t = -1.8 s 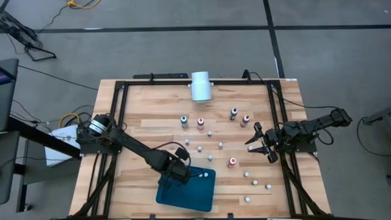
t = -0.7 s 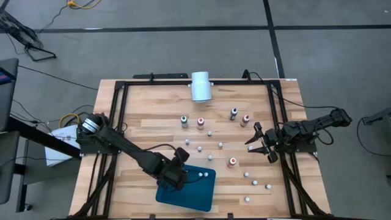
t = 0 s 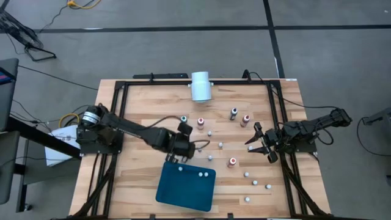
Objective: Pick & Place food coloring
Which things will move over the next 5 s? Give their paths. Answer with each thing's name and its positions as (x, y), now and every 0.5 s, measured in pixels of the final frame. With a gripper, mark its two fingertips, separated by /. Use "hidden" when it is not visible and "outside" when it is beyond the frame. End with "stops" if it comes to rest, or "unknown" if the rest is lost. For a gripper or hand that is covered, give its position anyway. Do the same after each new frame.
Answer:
robot's left gripper: (186, 141)/(185, 145) (188, 141)/(186, 145) (190, 139)/(188, 143) (187, 137)/(186, 141) (188, 138)/(186, 142) (187, 141)/(187, 143) (186, 145)/(185, 147) (178, 170)/(176, 172) (174, 172)/(172, 174) (174, 167)/(172, 169) (174, 166)/(172, 169)

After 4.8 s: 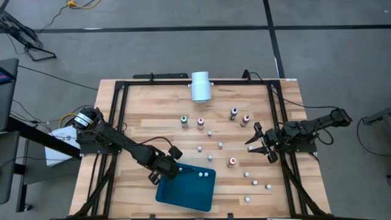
robot's left gripper: (174, 166)/(172, 169) (174, 166)/(172, 170) (178, 165)/(175, 170) (182, 132)/(181, 138) (182, 114)/(182, 119) (185, 111)/(184, 116) (184, 111)/(183, 119) (186, 115)/(185, 123) (185, 115)/(184, 121) (185, 117)/(184, 121) (185, 118)/(185, 123)

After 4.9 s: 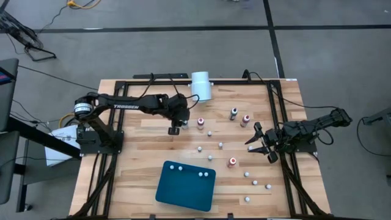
green food coloring bottle: (184, 123) (184, 126) (181, 137) hidden hidden hidden hidden hidden hidden (188, 144) (187, 145)
robot's left gripper: (185, 119)/(185, 123) (184, 122)/(183, 126) (181, 134)/(179, 139) (179, 140)/(176, 144) (179, 141)/(177, 145) (181, 142)/(178, 146) (179, 141)/(177, 145) (180, 138)/(178, 142) (189, 141)/(187, 146) stops

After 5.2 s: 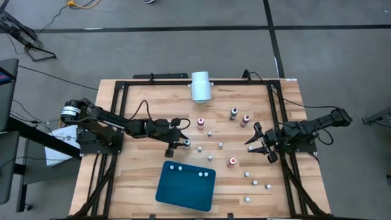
robot's left gripper: (189, 139)/(188, 144) (189, 140)/(188, 147) (188, 139)/(186, 146) (183, 139)/(180, 146) (187, 137)/(183, 144) (187, 140)/(183, 147) (190, 142)/(186, 148) (189, 141)/(187, 145) (189, 139)/(187, 143) (185, 163)/(182, 166) (186, 169)/(182, 172)

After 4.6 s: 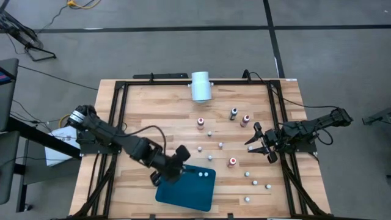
robot's left gripper: (184, 167)/(180, 171) (189, 169)/(185, 173) (192, 173)/(188, 177) (193, 170)/(189, 175) (194, 170)/(190, 175) (193, 169)/(187, 176) (178, 169)/(173, 177) (174, 175)/(172, 180) (170, 174)/(170, 174) (168, 176)/(168, 176) (163, 173)/(163, 173)

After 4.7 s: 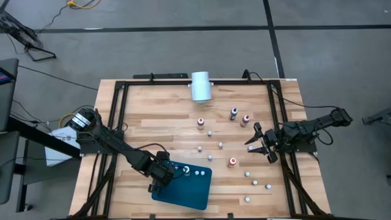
robot's left gripper: (166, 175)/(166, 175) (161, 172)/(161, 172) (162, 175)/(162, 175) (177, 148)/(177, 148) (191, 118)/(191, 119) (199, 113)/(198, 121) (200, 114)/(198, 123) (202, 116)/(200, 125) stops

